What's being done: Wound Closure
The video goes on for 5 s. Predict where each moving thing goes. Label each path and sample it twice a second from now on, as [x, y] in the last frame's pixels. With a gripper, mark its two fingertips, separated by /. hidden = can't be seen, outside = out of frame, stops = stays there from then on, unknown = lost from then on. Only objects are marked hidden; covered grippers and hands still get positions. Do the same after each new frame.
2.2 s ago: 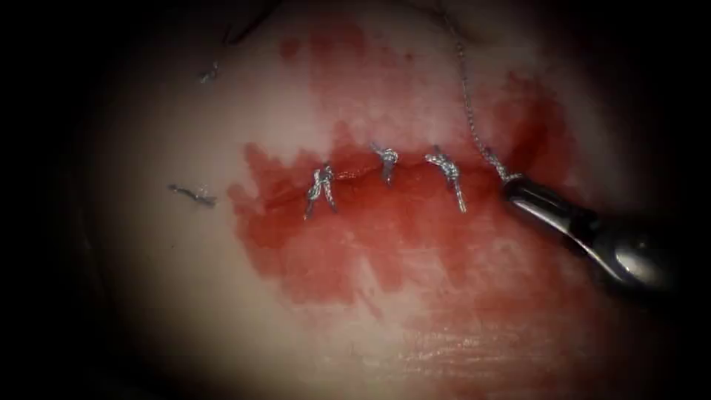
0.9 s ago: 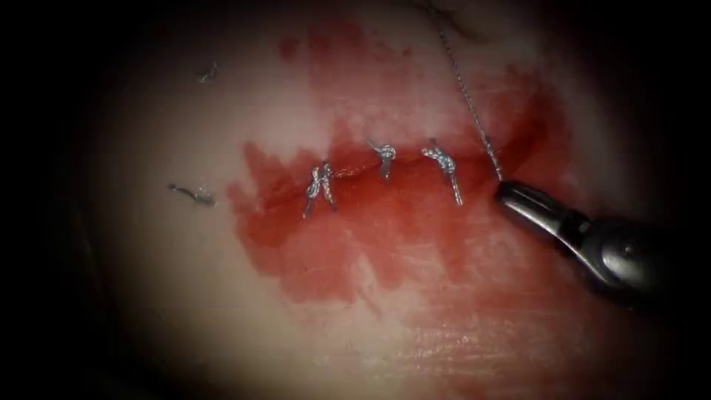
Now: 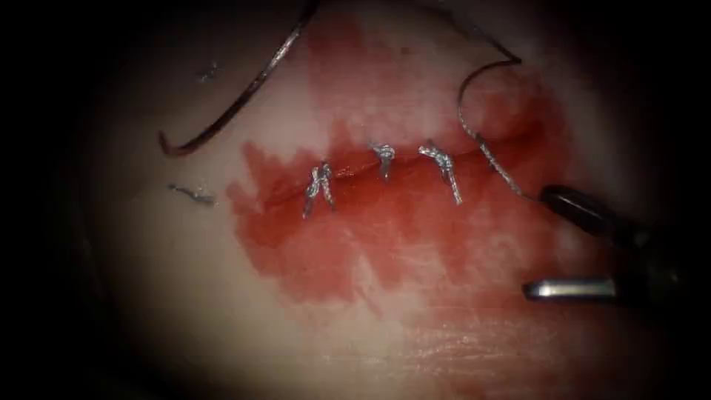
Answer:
curved suture needle: [244, 94] [295, 140] [345, 185] [362, 200] [375, 187] [370, 193] [370, 195] [365, 206] [350, 264] [350, 393] hidden
braided suture thread: [472, 80] [500, 84] [528, 88] [502, 83] [517, 100] [517, 131] [519, 142] [510, 126] [504, 146] [494, 213] [482, 250]
short suture tail piece: [517, 187] [517, 187] [517, 187] [517, 187] [517, 187] [517, 187] [517, 187] [512, 184] [505, 173] [483, 141] [479, 113]
left gripper: outside outside [459, 100]/[458, 112] [447, 116]/[446, 128] [463, 113]/[461, 126] [458, 117]/[455, 129] [458, 120]/[455, 133] [456, 132]/[454, 144] [448, 188]/[446, 200] [462, 314]/[462, 329] outside
right gripper: [541, 193]/[524, 291] [513, 127]/[503, 186] [484, 60]/[482, 80] [495, 67]/[500, 81] [507, 123]/[515, 138] [481, 159]/[545, 219] [493, 184]/[556, 236] [506, 189]/[517, 199] [501, 172]/[512, 182] [481, 136]/[492, 147] [474, 104]/[485, 116]

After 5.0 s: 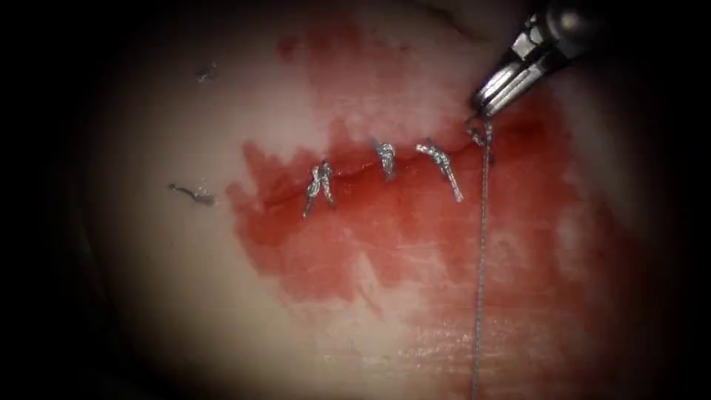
curved suture needle: hidden hidden hidden hidden hidden hidden [196, 280] [273, 214] [314, 250] [343, 274] [354, 276]
braided suture thread: [482, 250] [479, 253] [472, 259] [494, 252] [491, 228] [467, 182] [467, 141] [503, 123] [518, 140] [525, 148] [523, 147]
left gripper: outside outside outside outside [394, 339]/[394, 362] [368, 267]/[368, 289] [368, 184]/[368, 205] [417, 136]/[416, 153] [455, 171]/[455, 187] [484, 194]/[483, 208] [495, 197]/[494, 211]
right gripper: [474, 104]/[485, 116] [473, 111]/[483, 122] [470, 121]/[479, 132] [487, 67]/[528, 127] [574, 59]/[593, 111] [489, 85]/[496, 113] [427, 129]/[430, 143] [462, 175]/[464, 191] [465, 145]/[465, 160] [472, 106]/[462, 141] [481, 68]/[454, 128]

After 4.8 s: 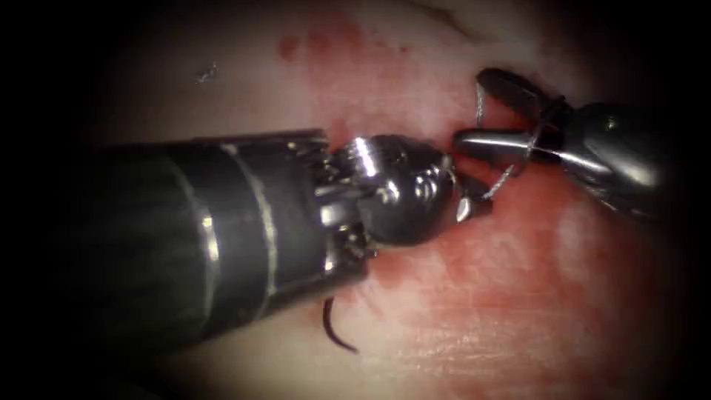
curved suture needle: [350, 276] [361, 278] [359, 284] [327, 218] [295, 151] [276, 111] hidden [258, 3] [279, 45] [263, 78] [248, 98]
braided suture thread: [522, 144] [524, 150] [513, 156] [493, 141] [473, 126] [460, 111] [456, 97] [457, 94] [502, 94] [497, 85] [488, 79]
short suture tail piece: [479, 106] [479, 106] [470, 111] [482, 138] [494, 166] [500, 183] [497, 186] [503, 190] [495, 195] [493, 196] [491, 188]
left gripper: [491, 196]/[490, 210] [501, 200]/[499, 213] [498, 207]/[497, 221] [464, 144]/[462, 158] [429, 81]/[427, 95] [409, 43]/[407, 58] outside outside outside outside [399, 8]/[397, 26]
right gripper: [479, 76]/[454, 140] [484, 58]/[453, 111] [461, 78]/[434, 116] [474, 118]/[456, 147] [488, 158]/[478, 179] [495, 184]/[491, 199] [495, 189]/[490, 204] [502, 192]/[498, 206] [550, 143]/[533, 212] [503, 99]/[482, 175] [449, 73]/[427, 142]

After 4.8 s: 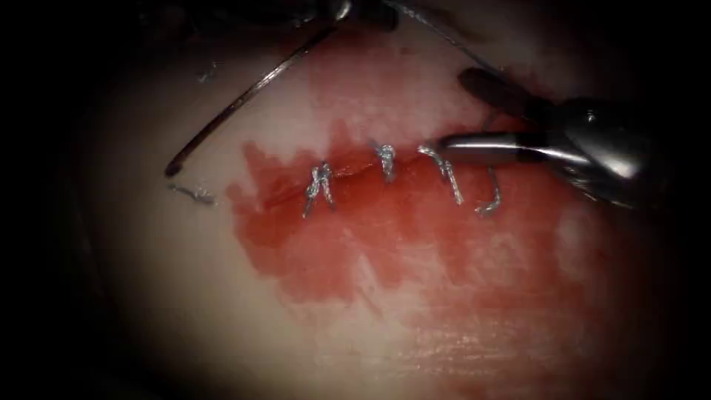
curved suture needle: [247, 96] [251, 102] [253, 112] [216, 101] [235, 81] stops
braided suture thread: [485, 78] [492, 80] [495, 82] [500, 58] [468, 21] [434, 10] [420, 12] stops
short suture tail piece: [493, 196] [487, 176] [487, 187] [488, 190] stops
left gripper: [396, 6]/[394, 23] [403, 11]/[402, 29] [410, 21]/[408, 39] [378, 4]/[375, 23] outside outside outside [498, 172]/[507, 254] [477, 156]/[487, 217] [488, 159]/[494, 214] [493, 191]/[494, 207]
right gripper: [460, 76]/[438, 146] [433, 70]/[410, 136] [422, 67]/[401, 133] [432, 68]/[414, 138] outside outside outside [618, 153]/[608, 229] [599, 160]/[587, 236] stops

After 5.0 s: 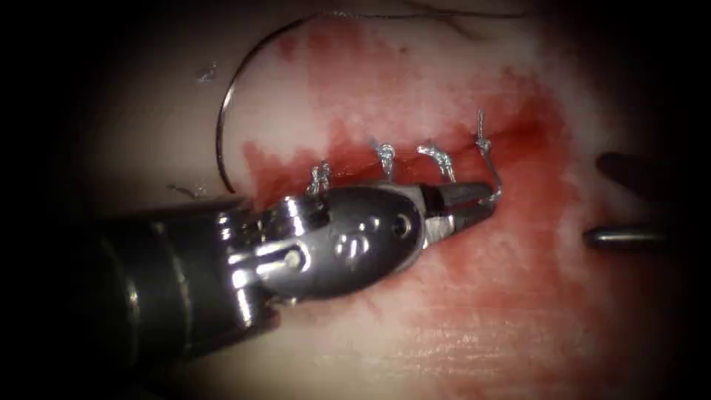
curved suture needle: [235, 84] [235, 84] [235, 84] [235, 84] [235, 84] [235, 84] [235, 84] [235, 87] [233, 98] stops
short suture tail piece: [493, 190] [482, 167] [468, 139] [471, 139] [471, 139] [462, 144] [465, 144] [439, 132] [310, 93] [206, 109] [165, 127]
left gripper: [493, 191]/[494, 207] [480, 164]/[480, 177] [465, 135]/[466, 149] [477, 136]/[477, 149] [478, 134]/[478, 148] [463, 134]/[464, 150] [466, 134]/[467, 150] [438, 126]/[439, 141] [299, 94]/[300, 111] [206, 108]/[205, 121] [161, 114]/[170, 140]
right gripper: [597, 162]/[584, 238] [593, 165]/[580, 241] [519, 124]/[506, 209] [482, 109]/[467, 191] [450, 97]/[435, 179] [403, 91]/[409, 167] [401, 99]/[409, 162] [433, 113]/[434, 154] [510, 103]/[495, 193] [543, 108]/[527, 196] [555, 112]/[538, 199]

